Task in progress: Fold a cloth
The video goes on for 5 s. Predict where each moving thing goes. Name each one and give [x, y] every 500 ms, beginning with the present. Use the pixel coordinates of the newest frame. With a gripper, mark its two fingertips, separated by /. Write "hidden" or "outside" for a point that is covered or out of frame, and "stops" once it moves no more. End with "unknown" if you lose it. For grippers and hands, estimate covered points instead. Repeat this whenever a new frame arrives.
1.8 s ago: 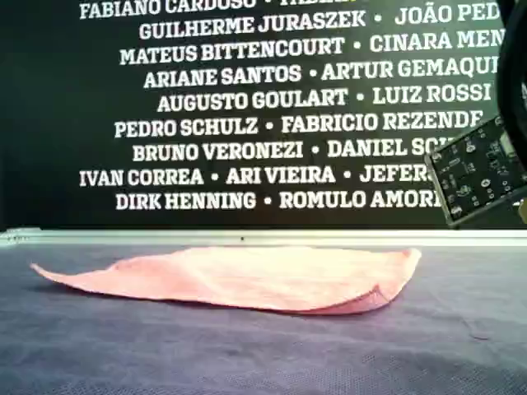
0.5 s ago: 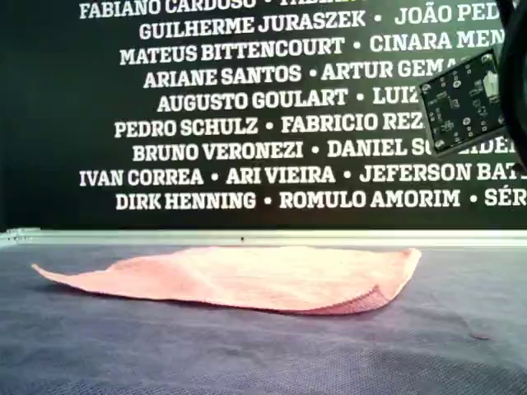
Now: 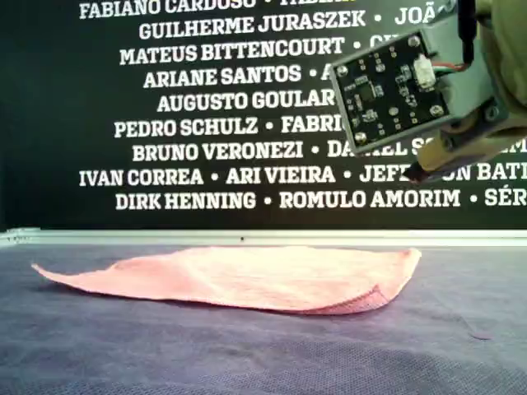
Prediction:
left gripper: outside outside [16, 287]/[44, 266] [34, 287]/[61, 265] [48, 287]/[74, 264] [48, 287]/[74, 264] [48, 287]/[74, 264] [48, 287]/[75, 265] [55, 288]/[76, 270] [67, 288]/[79, 278] [71, 287]/[82, 277]
right gripper: [413, 180]/[409, 171] [408, 216]/[386, 172] [399, 285]/[380, 256] [404, 302]/[383, 272] [405, 315]/[383, 284] [391, 307]/[371, 280] [377, 300]/[360, 276] [367, 308]/[349, 285] [362, 315]/[347, 296] [361, 315]/[352, 303] [360, 314]/[352, 302]

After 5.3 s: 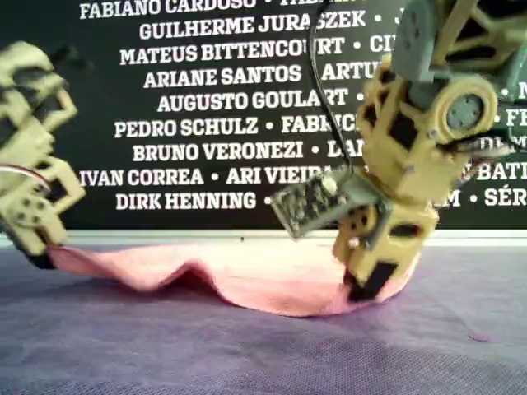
pink cloth: [251, 274] [237, 280] [225, 281] [226, 264] [228, 250] [237, 241] [243, 245] [242, 253] [245, 263] stops
left gripper: [49, 267]/[60, 257] [22, 279]/[27, 269] [5, 277]/[7, 268] [33, 223]/[39, 214] [108, 216]/[116, 209] [137, 211]/[144, 204] [133, 217]/[141, 209] [134, 224]/[145, 211] [132, 225]/[147, 201] [96, 205]/[114, 179] [10, 48]/[40, 21]
right gripper: [355, 300]/[348, 289] [386, 312]/[378, 300] [407, 309]/[399, 297] [389, 244]/[383, 234] [369, 230]/[364, 222] [362, 224]/[358, 218] [364, 216]/[359, 209] [363, 231]/[356, 221] [363, 234]/[345, 213] [409, 186]/[390, 160] [441, 47]/[426, 16]

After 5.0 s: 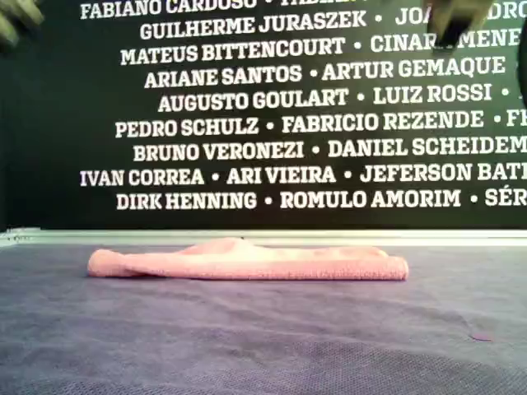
left gripper: [10, 48]/[40, 21] outside outside outside outside outside outside outside outside [109, 278]/[127, 246] [110, 278]/[128, 246]
right gripper: [441, 47]/[426, 16] outside outside [483, 133]/[478, 125] [476, 148]/[472, 140] [480, 162]/[472, 147] [471, 219]/[458, 193] [448, 257]/[433, 229] [423, 269]/[409, 243] [398, 281]/[384, 256] [389, 280]/[377, 256]

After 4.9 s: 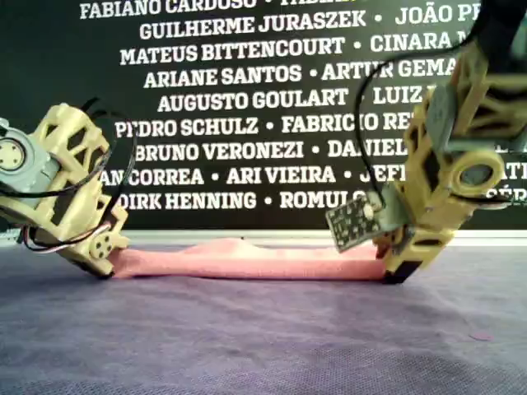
pink cloth: [249, 263] [254, 260] [255, 260] [253, 260] [251, 260] [249, 258] [224, 275] [211, 283] [214, 288] stops
left gripper: [110, 278]/[128, 246] [113, 276]/[131, 247] [117, 276]/[130, 263] [104, 266]/[115, 255] [91, 255]/[99, 247] [82, 247]/[89, 239] [34, 288]/[42, 279] [19, 272]/[29, 263] [2, 295]/[12, 286] [1, 293]/[9, 276] [0, 289]/[4, 263]
right gripper: [390, 283]/[377, 259] [385, 266]/[375, 243] [385, 266]/[379, 258] [389, 265]/[382, 257] [392, 265]/[386, 256] [391, 261]/[385, 252] [371, 286]/[364, 276] [386, 282]/[378, 271] [394, 306]/[385, 294] [394, 284]/[382, 270] [402, 262]/[384, 242]

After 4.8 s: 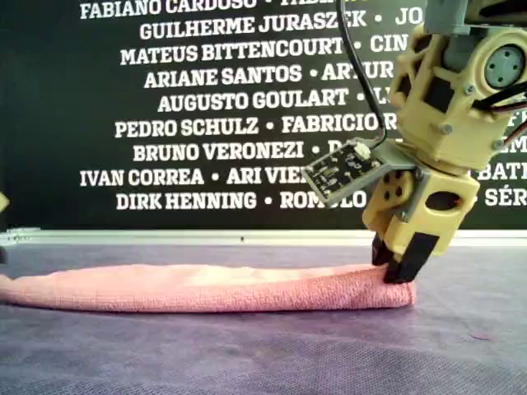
pink cloth: [212, 289] [215, 291] [216, 292] [216, 292] [216, 292] [216, 292] [216, 291] [216, 290] [216, 292] [220, 279] [191, 271]
right gripper: [394, 282]/[378, 265] [413, 232]/[392, 208] [472, 184]/[455, 160] [525, 179]/[523, 158] [525, 207]/[524, 187] [486, 246]/[477, 221] [445, 285]/[431, 256] [404, 323]/[385, 290] [401, 322]/[389, 303] [351, 257]/[343, 246] [222, 196]/[217, 188]

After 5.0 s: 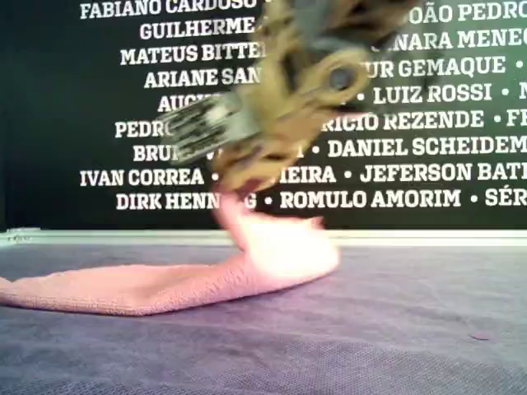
pink cloth: [191, 271] [145, 268] [119, 272] [118, 277] stops
right gripper: [222, 196]/[217, 188] [105, 184]/[99, 175] [54, 236]/[50, 227] [51, 239]/[33, 214] [112, 221]/[86, 188] [203, 126]/[189, 107] outside outside [511, 40]/[492, 22] [505, 84]/[496, 72] [513, 115]/[508, 106]

